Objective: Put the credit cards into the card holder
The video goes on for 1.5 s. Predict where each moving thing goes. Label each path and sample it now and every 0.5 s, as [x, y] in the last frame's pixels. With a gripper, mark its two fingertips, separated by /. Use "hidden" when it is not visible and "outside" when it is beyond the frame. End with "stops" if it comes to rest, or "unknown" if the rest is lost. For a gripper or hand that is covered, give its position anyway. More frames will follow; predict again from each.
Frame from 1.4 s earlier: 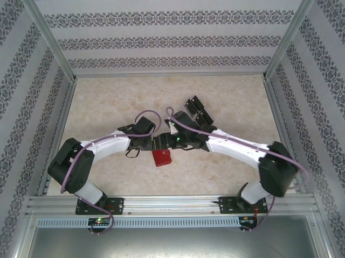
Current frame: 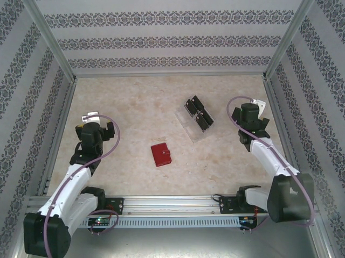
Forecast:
robot's left gripper: [85, 125]/[107, 122] [96, 128]/[116, 127] [102, 124]/[121, 124] [102, 122]/[120, 122]
robot's right gripper: [241, 111]/[260, 119] [236, 120]/[255, 125] [228, 119]/[247, 122] [226, 117]/[245, 119]

